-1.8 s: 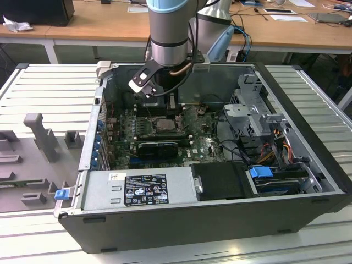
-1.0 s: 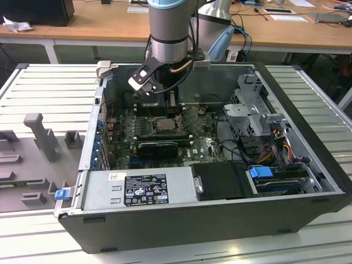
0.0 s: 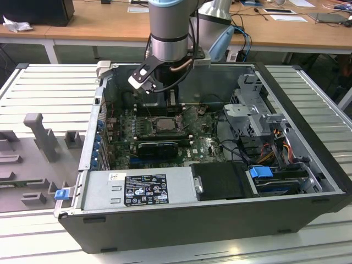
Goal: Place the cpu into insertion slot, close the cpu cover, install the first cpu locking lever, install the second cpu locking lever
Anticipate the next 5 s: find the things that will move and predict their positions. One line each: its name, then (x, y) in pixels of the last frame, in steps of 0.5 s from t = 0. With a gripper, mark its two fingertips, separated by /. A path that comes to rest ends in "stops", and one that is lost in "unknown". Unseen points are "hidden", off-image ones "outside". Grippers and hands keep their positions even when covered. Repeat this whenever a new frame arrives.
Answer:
gripper: (171, 117)/(171, 117) (171, 116)/(171, 116) (171, 115)/(171, 115) (171, 115)/(171, 114) (172, 112)/(172, 112) (174, 110)/(174, 110) (177, 110)/(177, 110) (185, 110)/(185, 109) (190, 109)/(190, 109) (195, 109)/(195, 109) (196, 110)/(196, 110)

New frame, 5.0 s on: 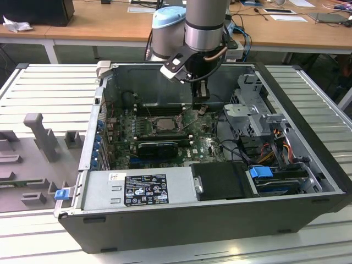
gripper: (196, 110)/(196, 110) (198, 111)/(198, 111) (202, 112)/(202, 111) (205, 112)/(205, 112) (204, 114)/(204, 114) (201, 114)/(201, 114) (199, 114)/(199, 114) (197, 114)/(197, 114) (195, 114)/(195, 114) stops

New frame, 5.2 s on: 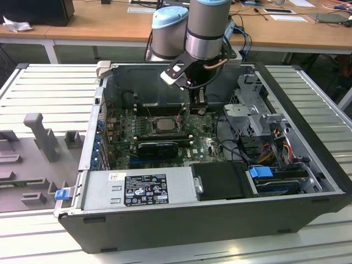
metal CPU socket cover: (183, 116) (182, 116) (181, 116) (180, 116) (176, 118) (171, 121) (167, 124) stops
gripper: (193, 114)/(193, 114) (192, 114)/(192, 114) (191, 114)/(191, 114) (188, 114)/(188, 114) (186, 115)/(186, 114) (185, 115)/(185, 114) (183, 115)/(183, 114) (182, 115)/(182, 114) (180, 115)/(180, 115) (177, 117)/(177, 116) (173, 117)/(173, 117)

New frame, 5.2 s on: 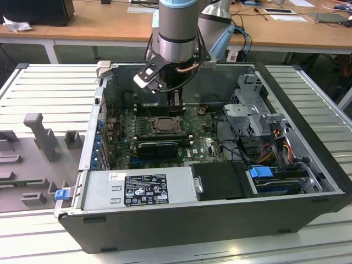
gripper: (173, 117)/(173, 117) (171, 117)/(171, 117) (171, 116)/(171, 116) (171, 113)/(171, 112) (172, 109)/(172, 109) stops

